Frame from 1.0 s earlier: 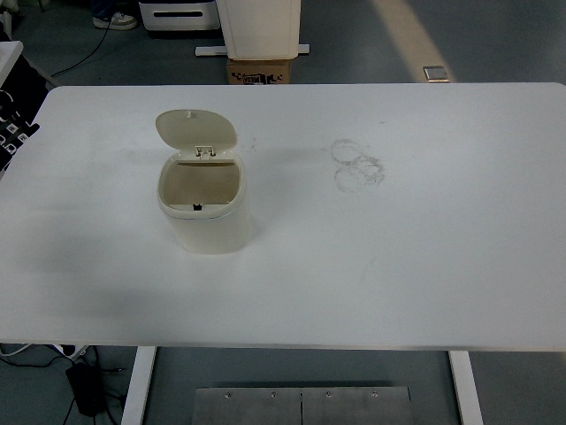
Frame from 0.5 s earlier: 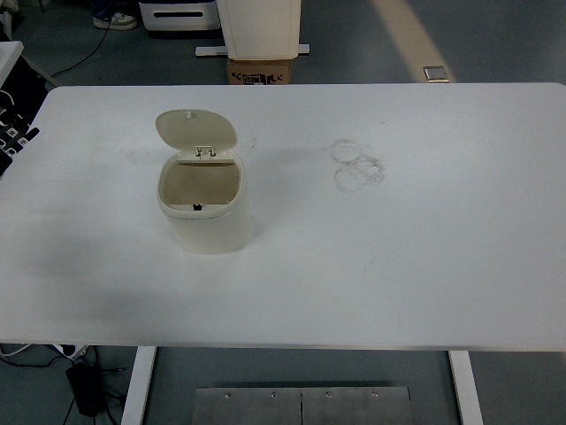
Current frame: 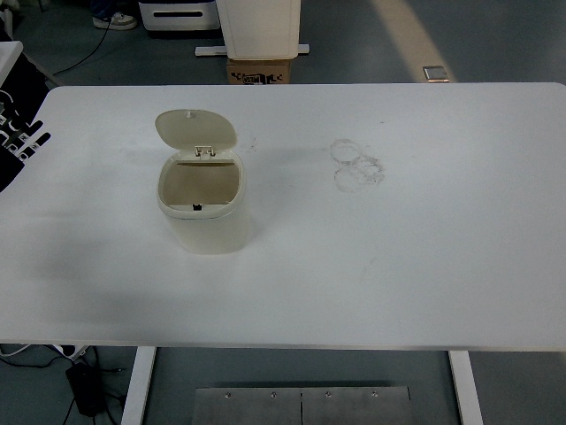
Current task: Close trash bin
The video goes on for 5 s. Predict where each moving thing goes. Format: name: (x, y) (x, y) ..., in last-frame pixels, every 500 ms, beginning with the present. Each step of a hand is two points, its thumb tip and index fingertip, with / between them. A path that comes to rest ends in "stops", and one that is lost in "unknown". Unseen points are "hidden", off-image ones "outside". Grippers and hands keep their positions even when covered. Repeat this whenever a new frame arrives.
cream trash bin lid: (196, 130) (196, 130) (196, 130) (196, 130) (196, 130) (196, 130) (196, 130) (196, 130) (196, 131) (197, 137) (199, 152)
black and white robot hand: (19, 123)/(50, 135) (19, 120)/(47, 134) (27, 111)/(52, 123) (63, 44)/(67, 69) (117, 62)/(104, 67) (158, 99)/(141, 79) (178, 126)/(166, 96) (185, 137)/(178, 101) (181, 152)/(175, 113) (184, 170)/(180, 129) (191, 194)/(190, 153)

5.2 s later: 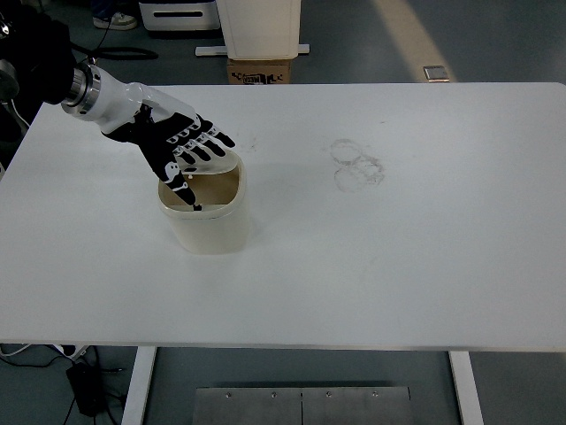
cream trash bin lid: (199, 158) (200, 171) (201, 178) stops
black and white robot hand: (194, 204)/(195, 163) (193, 220)/(195, 179) (186, 231)/(188, 191) (185, 231)/(187, 192) (184, 234)/(187, 195) (184, 235)/(186, 196) (183, 222)/(184, 184) (187, 165)/(182, 138) (176, 79)/(176, 58) (121, 27)/(126, 27) (50, 60)/(59, 81)

